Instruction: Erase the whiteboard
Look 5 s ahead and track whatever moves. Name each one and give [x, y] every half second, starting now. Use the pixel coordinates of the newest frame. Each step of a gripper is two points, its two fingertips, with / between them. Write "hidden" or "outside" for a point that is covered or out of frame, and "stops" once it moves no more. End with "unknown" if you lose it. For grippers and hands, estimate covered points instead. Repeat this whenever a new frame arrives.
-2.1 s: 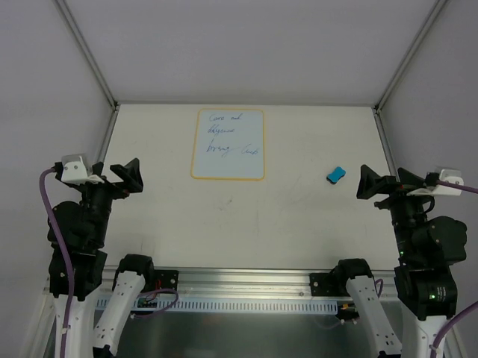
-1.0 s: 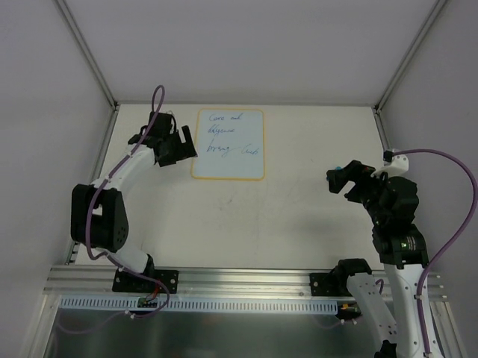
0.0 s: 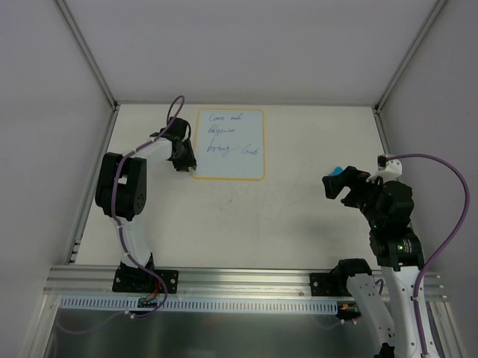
yellow-framed whiteboard: [229, 144] [229, 153] [230, 175] [232, 192] [232, 192] [232, 192] [235, 193] [250, 205] [257, 213] stops
robot's left gripper: [189, 170]/[195, 168] [192, 180]/[193, 179] [206, 225]/[208, 224] [202, 210]/[220, 207] [177, 161]/[194, 160] [175, 169]/[187, 168] [183, 170]/[184, 169] [193, 195]/[194, 195] [186, 201]/[200, 198] [185, 196]/[203, 193] [186, 196]/[202, 193]
robot's right gripper: [325, 177]/[349, 183] [324, 178]/[348, 184] [321, 180]/[344, 187] [317, 181]/[339, 188] [313, 185]/[334, 191] [308, 190]/[329, 196] [306, 192]/[327, 198] [310, 192]/[330, 201] [324, 171]/[346, 185] [327, 167]/[344, 179] [330, 170]/[342, 179]

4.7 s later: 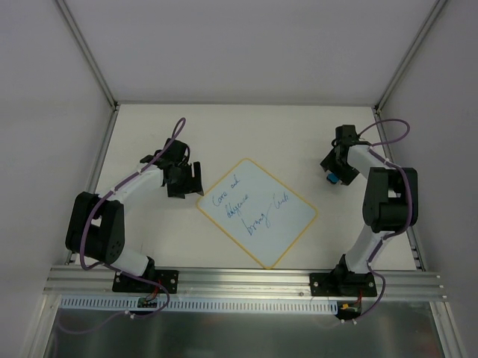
blue eraser: [336, 175] [336, 175] [338, 176] [307, 179] [286, 187] [277, 200] [273, 201] [289, 199] [287, 198] [288, 195] [280, 189]
robot's left gripper: [185, 196]/[202, 193] [186, 196]/[202, 193] [187, 198]/[201, 196] [190, 203]/[201, 201] [197, 201]/[198, 201] [198, 200]/[200, 200] [201, 199]/[202, 198] stops
robot's right gripper: [328, 171]/[343, 182] [331, 170]/[341, 179] [335, 174]/[341, 179] [303, 168]/[311, 170] [283, 190]/[291, 191] [273, 202]/[281, 201] [269, 201]/[277, 200] [288, 200]/[296, 202] [266, 198]/[274, 198] [298, 201]/[306, 204] [276, 189]/[284, 191]

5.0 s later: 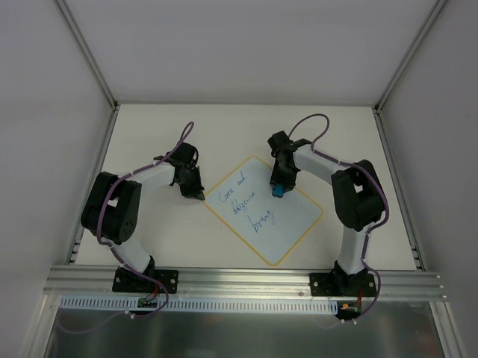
blue eraser: [279, 189] [270, 206] [265, 215] [270, 214] [272, 210] [265, 210] [244, 222] [258, 220] [257, 215] [252, 197] [253, 191]
robot's right gripper: [276, 189]/[284, 191] [289, 206]/[297, 206] [244, 226]/[251, 222] [286, 211]/[294, 212] [252, 218]/[260, 217] [281, 207]/[289, 208] [242, 225]/[249, 223] [280, 227]/[289, 228] [253, 215]/[261, 215] [233, 206]/[241, 205] [261, 187]/[269, 188]

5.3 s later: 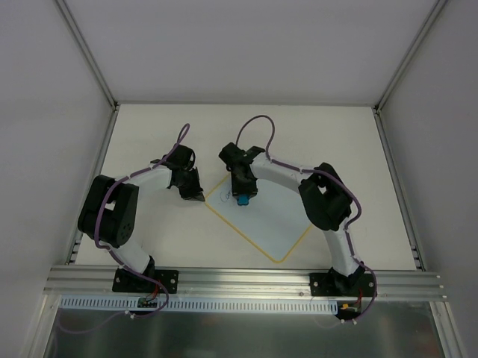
blue eraser: [243, 196] [238, 201] [254, 192] [253, 193] [252, 193] [252, 193] [252, 193] [251, 192] [251, 192] [250, 191] [243, 186]
robot's left gripper: [203, 199]/[204, 199] [203, 199]/[204, 199] [203, 199]/[203, 199] [194, 193]/[209, 189] [210, 182]/[234, 180] [230, 185]/[255, 187] [233, 186]/[256, 189] [242, 190]/[260, 193] [243, 191]/[257, 192] [245, 189]/[255, 190] [244, 186]/[251, 187]
robot's right gripper: [240, 199]/[247, 198] [242, 199]/[249, 199] [251, 194]/[259, 195] [247, 188]/[269, 189] [302, 210]/[322, 220] [316, 219]/[326, 227] [316, 217]/[321, 221] [316, 215]/[316, 215] stops

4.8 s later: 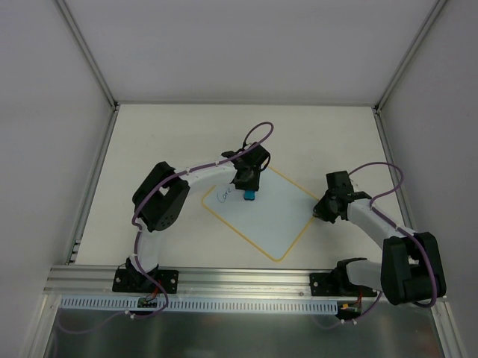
blue eraser: [249, 191] [237, 181] [244, 180] [245, 178] [242, 179] [230, 192] [216, 202] [225, 203] [234, 199] [242, 195] [214, 189]
robot's left gripper: [247, 189]/[253, 189] [229, 176]/[235, 176] [237, 172]/[243, 173] [236, 173]/[242, 173] [233, 174]/[240, 175] [223, 192]/[229, 192] [207, 201]/[213, 200] [222, 206]/[229, 206] [207, 199]/[214, 198] [239, 191]/[245, 192] [211, 183]/[218, 183]

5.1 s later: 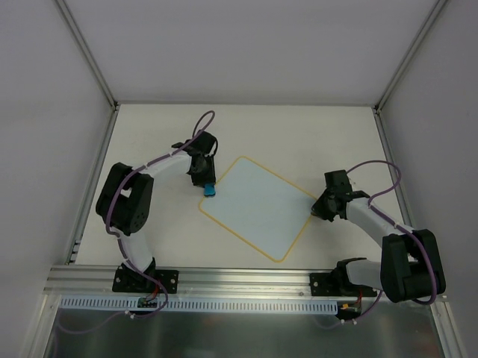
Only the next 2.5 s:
blue eraser: [209, 188] [161, 175] [143, 179] [136, 181] stops
robot's left gripper: [205, 185]/[212, 184] [142, 174]/[148, 170] [130, 182]/[136, 178] [120, 180]/[140, 163] [103, 153]/[130, 139] [109, 159]/[141, 154]
robot's right gripper: [314, 212]/[314, 213] [314, 212]/[314, 213] [313, 212]/[314, 213] [315, 214]/[320, 218] [341, 172]/[367, 187] [384, 174]/[421, 185]

